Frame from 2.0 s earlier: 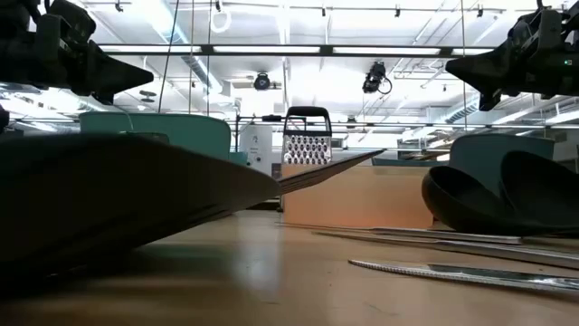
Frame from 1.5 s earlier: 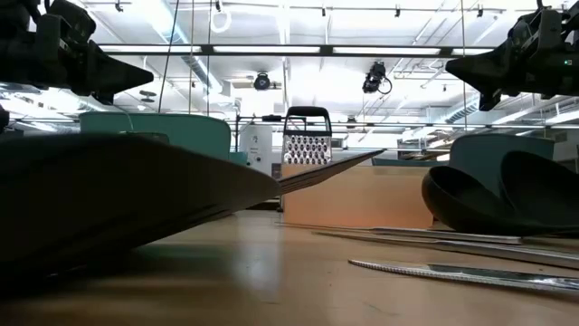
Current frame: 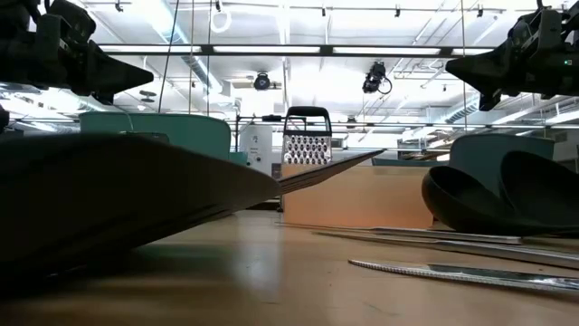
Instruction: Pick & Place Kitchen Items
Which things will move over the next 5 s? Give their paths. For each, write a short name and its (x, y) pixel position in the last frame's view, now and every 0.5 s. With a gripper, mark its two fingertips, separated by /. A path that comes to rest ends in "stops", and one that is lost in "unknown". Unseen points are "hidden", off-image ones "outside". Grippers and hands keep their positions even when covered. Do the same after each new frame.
robot's left gripper: (146, 83)/(145, 82) (146, 83)/(145, 82) (146, 83)/(145, 82) (146, 83)/(145, 82) (145, 77)/(144, 76) (144, 66)/(143, 65) (156, 34)/(156, 34) (149, 21)/(148, 20) (81, 36)/(77, 29) outside outside
robot's right gripper: (446, 64)/(445, 66) (446, 64)/(445, 66) (446, 64)/(445, 66) (446, 64)/(445, 66) (446, 64)/(445, 66) (445, 65)/(444, 68) (444, 73)/(443, 74) (444, 76)/(443, 78) (449, 69)/(448, 70) (449, 72)/(448, 74) (450, 77)/(449, 78)

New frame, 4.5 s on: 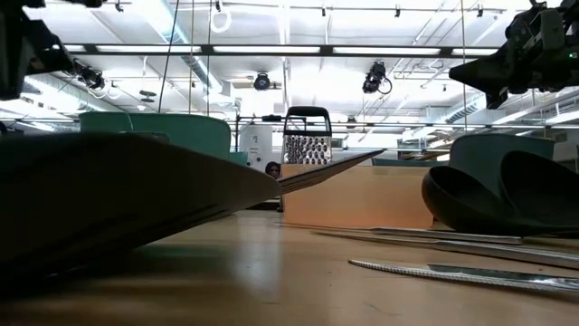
black slotted spatula: (172, 205) (172, 205) (172, 205) (169, 204) (167, 201) (161, 187) (191, 40) (206, 16) (199, 72) (197, 113) hidden
black slotted spatula: (110, 197) (110, 197) (110, 197) (110, 194) (109, 179) (107, 155) (107, 147) stops
robot's left gripper: outside outside outside outside outside outside (72, 91)/(46, 90) (183, 21)/(177, 27) (170, 55)/(162, 62) (169, 70)/(160, 75) (164, 104)/(153, 108)

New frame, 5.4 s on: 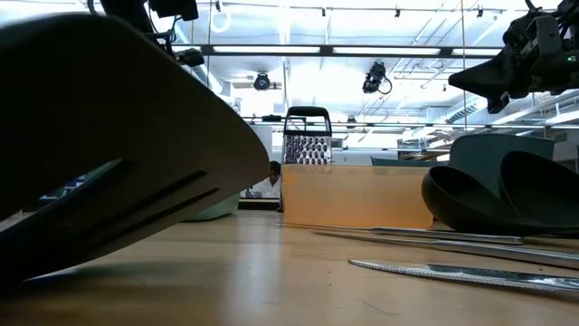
robot's left gripper: (168, 116)/(155, 121) (169, 137)/(156, 140) (170, 145)/(157, 148) (181, 124)/(164, 131) (191, 75)/(186, 70) (162, 95)/(146, 83) (133, 137)/(110, 132) (126, 155)/(107, 154) (101, 154)/(100, 154) (99, 154)/(98, 154) (80, 150)/(78, 150)

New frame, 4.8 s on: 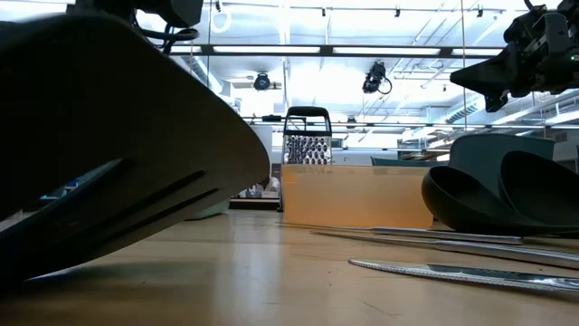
robot's left gripper: (77, 149)/(76, 149) (81, 150)/(74, 149) (111, 103)/(87, 97) (162, 11)/(161, 10) (158, 62)/(158, 62) (157, 76)/(157, 76) (158, 68)/(158, 68) (159, 69)/(159, 68) (158, 80)/(158, 79) stops
robot's right gripper: (451, 76)/(449, 78) (451, 76)/(449, 78) (451, 76)/(449, 78) (450, 76)/(449, 77) (450, 75)/(449, 77) (450, 70)/(449, 72) (435, 26)/(434, 28) (427, 16)/(427, 17) outside/(574, 30) outside outside

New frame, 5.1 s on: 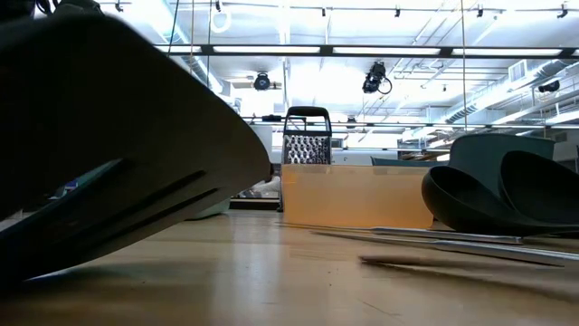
serrated knife with wooden handle: (498, 271) (501, 276) (502, 241) (510, 115) (477, 25) (377, 84) (357, 140) (362, 180) (366, 203) hidden hidden
robot's right gripper: outside outside outside outside (478, 26)/(481, 37) (358, 90)/(365, 93) (351, 150)/(358, 153) (355, 179)/(364, 182) (362, 214)/(370, 216) (360, 214)/(375, 218) (324, 144)/(338, 153)

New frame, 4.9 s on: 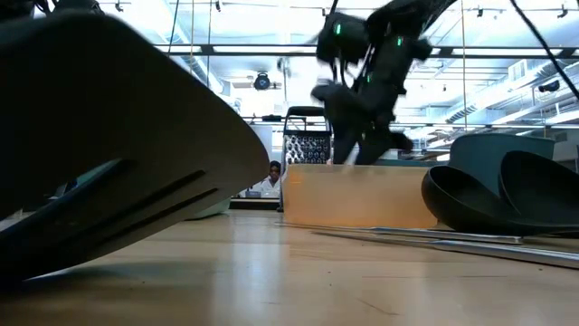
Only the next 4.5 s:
blue-grey plastic bin: (472, 179) (472, 179) (472, 179) (472, 179) (487, 179) (507, 177) stops
robot's right gripper: (330, 171)/(346, 181) (383, 41)/(386, 48) (492, 102)/(481, 104) (518, 147)/(505, 145) (530, 165)/(527, 165) (523, 165)/(522, 166) (537, 164)/(536, 164) (547, 162)/(545, 162) (546, 151)/(532, 152) (498, 40)/(491, 58)

